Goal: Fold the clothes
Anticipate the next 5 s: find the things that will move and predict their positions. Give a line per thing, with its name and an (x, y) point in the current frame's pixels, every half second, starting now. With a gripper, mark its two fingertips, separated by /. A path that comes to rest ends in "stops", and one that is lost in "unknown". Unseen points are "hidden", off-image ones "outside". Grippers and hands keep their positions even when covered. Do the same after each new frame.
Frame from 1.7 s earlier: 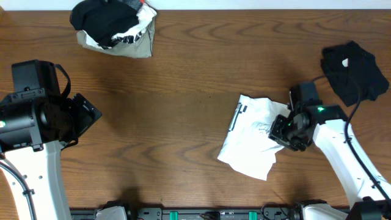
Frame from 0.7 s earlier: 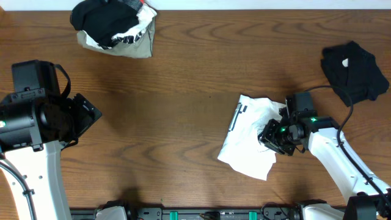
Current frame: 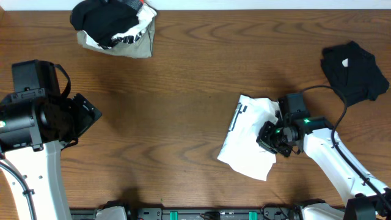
folded white shirt: (254, 136) (255, 137) (256, 139) (257, 140) (257, 140) (257, 140) (263, 144) (263, 144) (263, 144) (261, 144) (231, 129)
robot's left gripper: (60, 143)/(90, 115) (60, 143)/(90, 115) (60, 143)/(90, 115) (60, 143)/(90, 115) (60, 143)/(90, 115) (60, 143)/(90, 115) (60, 143)/(90, 115) (64, 141)/(95, 115) (67, 138)/(98, 112) stops
robot's right gripper: (259, 144)/(259, 144) (277, 145)/(277, 145) (286, 157)/(288, 157) (287, 136)/(303, 142) (275, 138)/(290, 143) (274, 137)/(278, 139) (286, 145)/(294, 147) (289, 147)/(289, 147) (277, 135)/(277, 135) (262, 133)/(262, 133) (218, 121)/(218, 121)

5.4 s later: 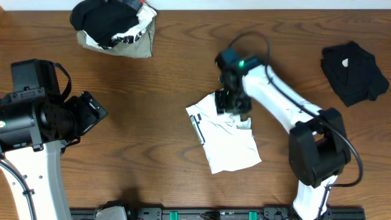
robot's left gripper: (68, 137)/(99, 112) (75, 136)/(107, 113) (132, 134)/(159, 120) (180, 130)/(204, 123) (196, 134)/(218, 128) (197, 135)/(218, 129) stops
robot's right gripper: (219, 110)/(236, 110) (251, 107)/(263, 108) (240, 121)/(251, 122) (236, 119)/(246, 118) (233, 119)/(243, 118) (233, 119)/(239, 118) (236, 119)/(236, 119) (234, 119)/(244, 118) (233, 119)/(242, 118) (230, 121)/(236, 120) (239, 124)/(239, 124)

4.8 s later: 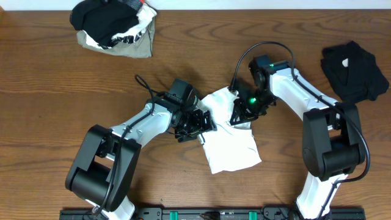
folded white shirt: (224, 131) (232, 127) (246, 122) (246, 122) (246, 122) (246, 122) (246, 122) (246, 122) (244, 121) (237, 116) (229, 111)
robot's left gripper: (197, 137)/(217, 130) (197, 137)/(217, 130) (197, 137)/(217, 130) (197, 137)/(217, 130) (197, 137)/(217, 130) (197, 137)/(217, 130) (202, 125)/(218, 121) (224, 98)/(231, 96) (233, 109)/(235, 108) (214, 101)/(216, 100) (211, 101)/(213, 99)
robot's right gripper: (232, 123)/(233, 123) (247, 116)/(247, 116) (265, 113)/(274, 112) (274, 111)/(291, 110) (257, 132)/(257, 132) (280, 140)/(280, 140) (278, 126)/(278, 126) (254, 126)/(254, 126) (255, 137)/(255, 137) (264, 146)/(264, 146) (247, 118)/(249, 118)

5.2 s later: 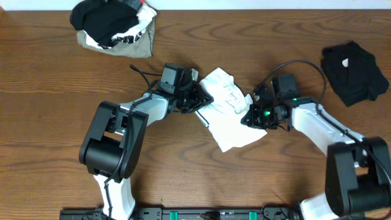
folded white shirt: (229, 111) (233, 112) (236, 113) (236, 113) (236, 113) (236, 113) (233, 110) (214, 94) (196, 78) (186, 67) (177, 34)
robot's left gripper: (211, 101)/(213, 99) (212, 102)/(214, 101) (207, 103)/(216, 99) (197, 109)/(214, 103) (203, 135)/(223, 124) (206, 133)/(223, 117) (216, 124)/(231, 107) (226, 112)/(227, 111) (181, 83)/(181, 82) (169, 74)/(170, 74) (164, 17)/(165, 17)
robot's right gripper: (243, 122)/(243, 122) (263, 131)/(263, 131) (280, 117)/(285, 118) (264, 112)/(288, 118) (270, 106)/(297, 116) (271, 106)/(298, 117) (271, 106)/(297, 116) (271, 107)/(297, 117) (271, 113)/(298, 123) stops

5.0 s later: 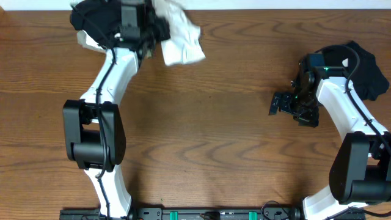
folded white shirt: (177, 34) (134, 12) (126, 13) (121, 13) (118, 13) (111, 14) stops
robot's left gripper: (164, 17)/(165, 17) outside (94, 24)/(103, 14) (76, 22)/(93, 1) outside (98, 6)/(117, 2) outside (111, 10)/(133, 8) outside (48, 22)/(97, 14) (64, 118)/(111, 116)
robot's right gripper: (271, 113)/(298, 123) (272, 122)/(300, 132) (271, 122)/(299, 133) (270, 122)/(298, 133) (262, 123)/(291, 132) (261, 124)/(290, 131) (261, 122)/(289, 129) (261, 123)/(289, 130) (260, 122)/(288, 129) (267, 111)/(297, 118) (285, 148)/(318, 148)

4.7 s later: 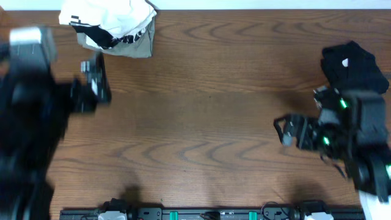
robot's left gripper: (53, 60)/(103, 56) (75, 142)/(118, 140) (100, 158)/(135, 156) (104, 158)/(137, 155) stops
robot's right gripper: (275, 121)/(307, 126) (289, 159)/(322, 157) (303, 180)/(340, 177) (316, 180)/(356, 182) (317, 179)/(357, 182) (318, 180)/(358, 183) (312, 147)/(356, 146) (290, 123)/(328, 117) (288, 119)/(326, 110) (285, 118)/(322, 112) (289, 121)/(322, 122)

